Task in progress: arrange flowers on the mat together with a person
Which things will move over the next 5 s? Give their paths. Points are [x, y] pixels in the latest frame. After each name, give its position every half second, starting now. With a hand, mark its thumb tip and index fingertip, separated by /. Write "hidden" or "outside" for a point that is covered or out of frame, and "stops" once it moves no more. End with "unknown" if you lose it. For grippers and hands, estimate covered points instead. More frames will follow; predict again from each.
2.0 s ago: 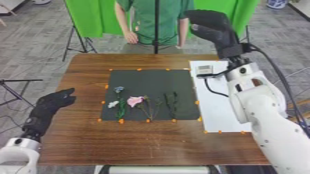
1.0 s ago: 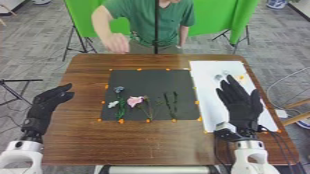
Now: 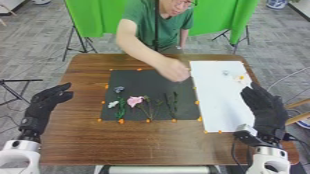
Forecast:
white flower with yellow centre: [241, 78] [241, 78] [241, 78] [241, 78] [241, 78] [241, 78] [241, 78] hidden hidden [218, 75] [184, 79]
right robot hand: [279, 97]/[252, 83] [278, 97]/[251, 83] [277, 97]/[250, 84] [261, 90]/[248, 76] [245, 82]/[246, 69] [230, 75]/[244, 61] [231, 81]/[241, 70] [235, 85]/[240, 76] [238, 84]/[240, 79] [211, 74]/[213, 68] [177, 78]/[176, 73]
human hand on the left: [185, 76]/[188, 77] [155, 98]/[161, 99] [124, 16]/[121, 22] [130, 23]/[127, 29] [135, 30]/[133, 37] [140, 37]/[139, 44] stops

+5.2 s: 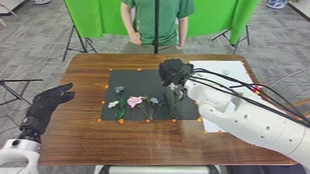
white flower with yellow centre: [173, 86] [174, 90] [174, 92] stops
right robot hand: [165, 85]/[164, 80] [167, 89]/[166, 83] [169, 91]/[167, 85] [183, 87]/[177, 80] [221, 80]/[203, 68] [258, 72]/[229, 55] [282, 98]/[245, 79] [279, 100]/[242, 85] [280, 99]/[243, 84] [277, 96]/[242, 81] [275, 93]/[240, 79]
human hand on the left: [140, 37]/[139, 44] [140, 37]/[139, 44] [140, 37]/[139, 44] [142, 36]/[142, 43] [148, 35]/[147, 42] [154, 33]/[152, 40] [204, 28]/[207, 34] [228, 74]/[236, 76] [208, 81]/[212, 83] [197, 58]/[201, 60] [186, 36]/[190, 37]

